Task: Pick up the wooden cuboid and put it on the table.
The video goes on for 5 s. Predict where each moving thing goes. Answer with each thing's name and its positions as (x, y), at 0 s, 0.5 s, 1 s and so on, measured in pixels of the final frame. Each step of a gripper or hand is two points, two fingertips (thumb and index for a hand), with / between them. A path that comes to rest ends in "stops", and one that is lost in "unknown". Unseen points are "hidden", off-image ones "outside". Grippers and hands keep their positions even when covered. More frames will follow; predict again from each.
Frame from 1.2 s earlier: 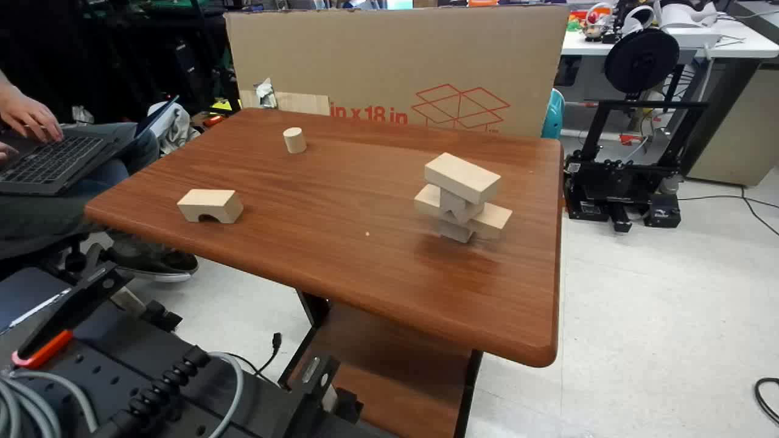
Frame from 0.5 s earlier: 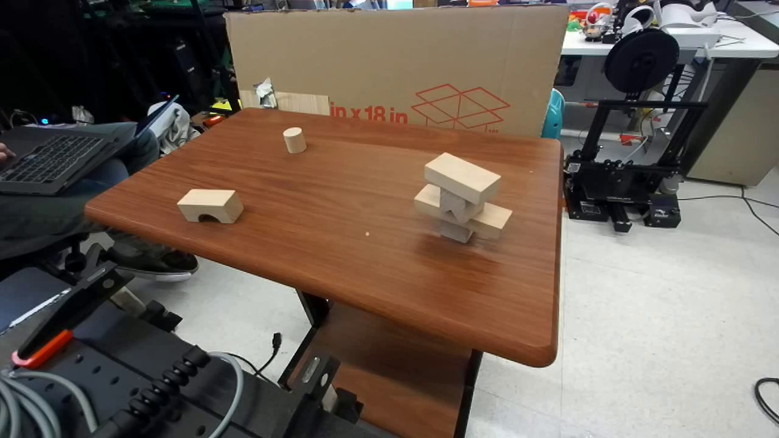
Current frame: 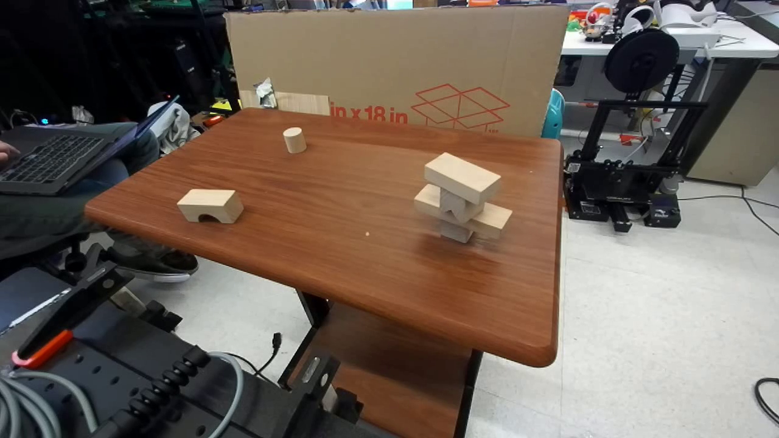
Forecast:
wooden cuboid: (463, 178) (463, 178) (463, 178) (463, 178) (463, 178) (463, 178) (463, 178) (463, 178) (461, 176) (458, 173) (434, 166)
hand on the left: (4, 147)/(19, 152) (3, 148)/(17, 153) (2, 148)/(15, 153) (5, 144)/(19, 148) (7, 140)/(24, 143) (9, 138)/(29, 140) (12, 140)/(34, 142) (14, 141)/(39, 144) (16, 143)/(43, 146) (16, 144)/(43, 148) (13, 143)/(36, 147)
gripper: outside outside outside (420, 72)/(338, 36) (462, 122)/(377, 85) (513, 158)/(418, 122) (508, 193)/(421, 154) (505, 208)/(421, 171) (491, 209)/(433, 185) (488, 205)/(429, 184) (482, 198)/(418, 186)

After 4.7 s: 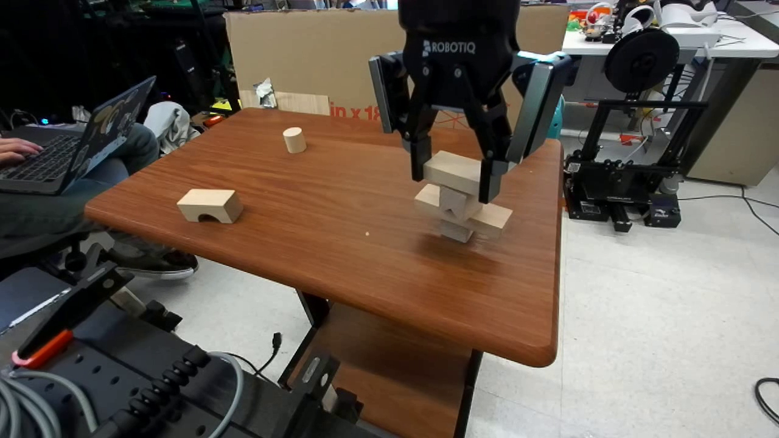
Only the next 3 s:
wooden cuboid: (456, 172) (415, 162) (375, 151) (340, 159) (325, 191) (333, 216) (338, 218)
hand on the left: (16, 145)/(43, 148) (10, 142)/(30, 146) (5, 141)/(21, 147) (4, 142)/(17, 151) (8, 140)/(25, 146) (21, 151)/(49, 159) (15, 150)/(44, 161)
gripper: (486, 199)/(425, 181) (460, 194)/(397, 186) (405, 161)/(348, 158) (369, 173)/(316, 170) (351, 208)/(300, 203) (360, 234)/(309, 231) (378, 218)/(307, 210)

